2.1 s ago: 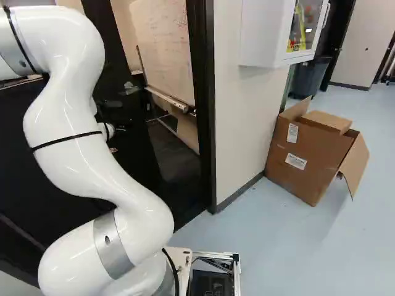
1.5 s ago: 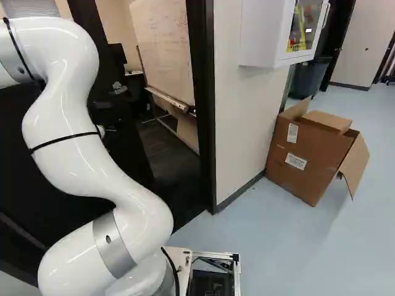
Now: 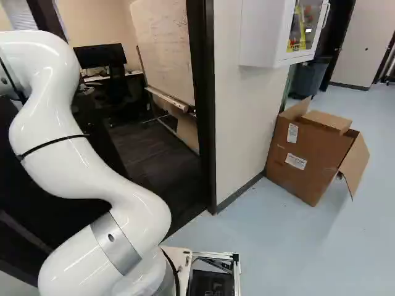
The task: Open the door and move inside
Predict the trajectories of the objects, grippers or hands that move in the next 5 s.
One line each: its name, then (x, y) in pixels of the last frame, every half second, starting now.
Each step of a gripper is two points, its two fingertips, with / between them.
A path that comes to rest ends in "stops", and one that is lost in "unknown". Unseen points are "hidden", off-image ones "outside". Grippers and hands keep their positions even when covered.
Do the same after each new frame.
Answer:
dark door with window: (44, 122) (33, 121) (25, 121) (21, 121) (18, 121) (16, 121) stops
black two-finger gripper: (54, 123)/(89, 118) (38, 123)/(73, 119) (30, 124)/(64, 120) (38, 124)/(73, 120) (51, 124)/(86, 120) (66, 124)/(102, 120) (77, 124)/(113, 120) (86, 124)/(123, 121) (103, 125)/(140, 122) (123, 127)/(160, 124) (139, 131)/(180, 130)

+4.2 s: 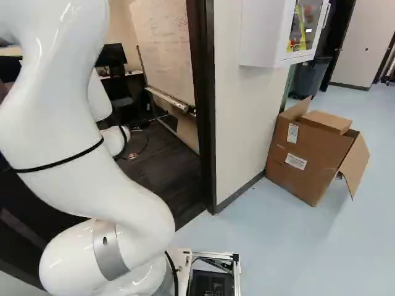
dark door with window: (14, 121) (14, 121) (14, 121) (14, 121) (14, 121) (14, 121) (19, 121) (29, 120) (43, 119) (60, 117) (78, 116)
black two-finger gripper: (111, 125)/(147, 122) (130, 128)/(169, 126) (146, 133)/(187, 133) (152, 139)/(196, 139) (155, 141)/(198, 142) stops

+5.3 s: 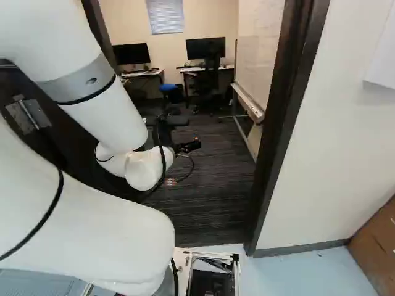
dark door with window: (88, 116) (104, 117) (99, 120) (93, 122) (85, 126) (75, 133) (69, 139) (64, 145) (59, 151) (52, 158) (46, 165)

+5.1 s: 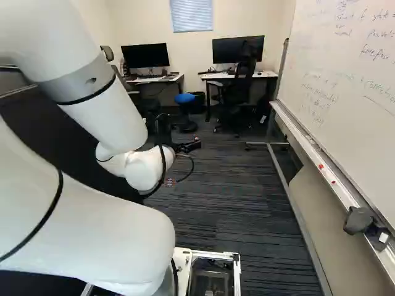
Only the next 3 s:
dark door with window: (44, 166) (38, 176) (31, 186) (21, 203) (16, 244) (14, 263) (12, 271)

